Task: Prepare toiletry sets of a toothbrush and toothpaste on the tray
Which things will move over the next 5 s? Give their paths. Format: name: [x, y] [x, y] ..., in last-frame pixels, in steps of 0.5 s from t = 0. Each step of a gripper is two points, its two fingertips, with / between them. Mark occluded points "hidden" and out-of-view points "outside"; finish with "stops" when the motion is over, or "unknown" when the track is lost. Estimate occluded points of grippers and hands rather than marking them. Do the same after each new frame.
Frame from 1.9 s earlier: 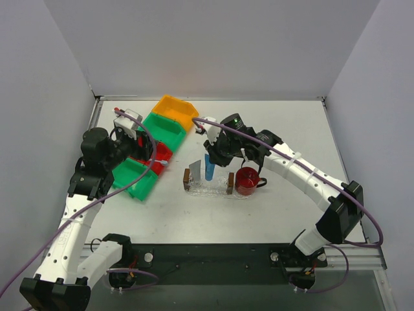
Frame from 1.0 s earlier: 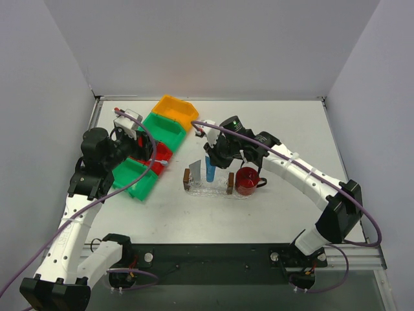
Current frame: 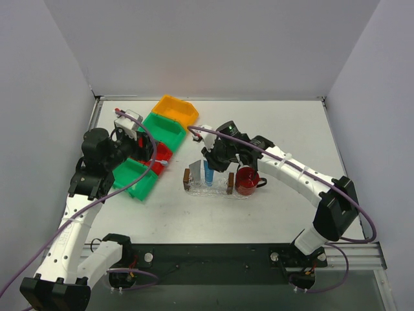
robot's left gripper: [143, 133]/[158, 141] [143, 134]/[158, 142] [143, 134]/[158, 142] [143, 134]/[158, 142] [142, 139]/[157, 148] [149, 148]/[161, 161] [160, 155]/[163, 171] [163, 154]/[164, 170] [166, 153]/[164, 168] [168, 159]/[166, 168] [167, 160]/[166, 164]
robot's right gripper: [209, 167]/[210, 165] [208, 169]/[209, 168] [208, 169]/[209, 167] [207, 171]/[210, 166] [207, 171]/[214, 160] [214, 161]/[224, 146] [233, 160]/[245, 147] [236, 159]/[247, 146] stops

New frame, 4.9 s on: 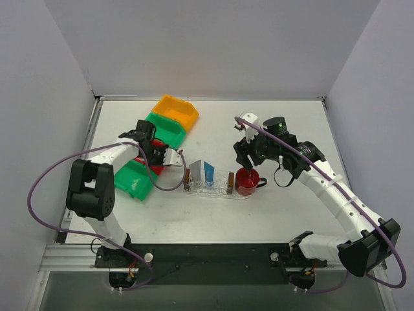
light blue toothbrush: [151, 160] [148, 153] [145, 138] [164, 128] [182, 138] [188, 148] [190, 151] [190, 151] [197, 150] [218, 152] [224, 154]
robot's left gripper: [167, 161]/[166, 165] [166, 150]/[166, 154] [162, 124]/[164, 128] [167, 108]/[170, 112] [183, 116]/[184, 119] [191, 128]/[191, 132] [190, 129]/[190, 133] [190, 129]/[190, 132] [186, 124]/[190, 140] [170, 121]/[177, 137] [161, 121]/[171, 136]
robot's right gripper: [237, 160]/[248, 148] [237, 160]/[248, 148] [237, 158]/[248, 146] [223, 143]/[232, 130] [199, 154]/[204, 142] [192, 150]/[197, 139] [185, 151]/[188, 143] [184, 151]/[184, 149] [190, 149]/[191, 146] [216, 150]/[217, 148] [222, 152]/[224, 150]

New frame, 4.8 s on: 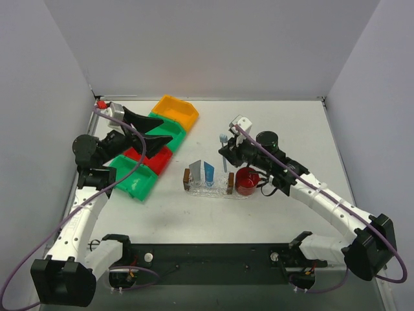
light blue toothbrush: [224, 153] [225, 155] [224, 159] [223, 162] [221, 164] [220, 166] [220, 167] stops
robot's left gripper: [163, 120]/[172, 135] [160, 125]/[171, 139] [160, 126]/[170, 140] [159, 126]/[170, 140] [159, 126]/[170, 141] [159, 127]/[170, 141] [159, 128]/[170, 142] stops
robot's right gripper: [219, 150]/[221, 148] [223, 153]/[225, 151] [221, 158]/[223, 156] [218, 159]/[220, 158] [217, 161]/[219, 159] [216, 163]/[218, 162] [215, 165]/[217, 163] stops

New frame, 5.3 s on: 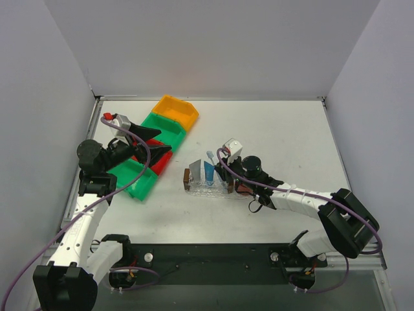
light blue toothbrush: [215, 168] [228, 207] [228, 207] [228, 207] [228, 207] [228, 207] [228, 208] stops
robot's left gripper: [160, 131]/[171, 145] [161, 131]/[171, 146] [160, 132]/[171, 146] [156, 133]/[169, 146] [155, 135]/[168, 147] [155, 136]/[168, 149] [156, 136]/[168, 150] [156, 137]/[168, 151] [157, 139]/[169, 153] stops
robot's right gripper: [214, 166]/[217, 164] [215, 166]/[216, 164] [225, 151]/[230, 147] [232, 193]/[236, 183] [229, 219]/[231, 210] [226, 216]/[229, 206] [224, 214]/[227, 206] [229, 212]/[231, 208] [230, 209]/[231, 205] [229, 216]/[230, 210] [230, 214]/[230, 209]

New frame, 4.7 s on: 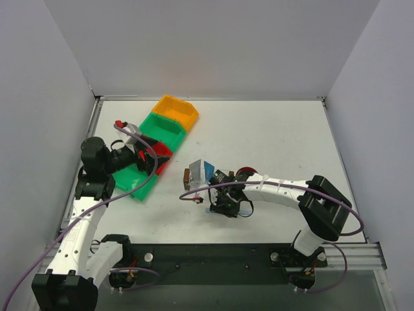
light blue toothbrush: [228, 211] [228, 211] [226, 206] [223, 200] [216, 162] [214, 157] [212, 152] [211, 150] [213, 146] [226, 152] [222, 167]
robot's left gripper: [157, 141]/[169, 156] [157, 141]/[169, 156] [157, 141]/[169, 156] [158, 140]/[169, 155] [177, 135]/[184, 150] [198, 134]/[201, 148] [206, 134]/[207, 145] [208, 140]/[208, 140] [212, 137]/[212, 137] [227, 145]/[227, 145] [224, 161]/[224, 161]
robot's right gripper: [229, 216]/[229, 210] [229, 214]/[230, 209] [230, 213]/[230, 210] [224, 203]/[225, 200] [217, 164]/[218, 162] [211, 156]/[213, 153] [210, 155]/[212, 152] [210, 154]/[211, 151] [218, 158]/[224, 149] [256, 155]/[265, 147] [261, 161]/[270, 155]

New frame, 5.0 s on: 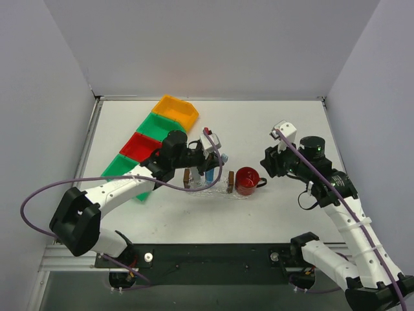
robot's right gripper: [261, 161]/[270, 155] [260, 162]/[268, 156] [259, 163]/[267, 158] [259, 163]/[268, 157] [259, 164]/[267, 158] [258, 164]/[266, 159] [258, 164]/[266, 159] [258, 164]/[266, 159] [245, 157]/[253, 150] [223, 162]/[231, 153] [220, 161]/[226, 153]

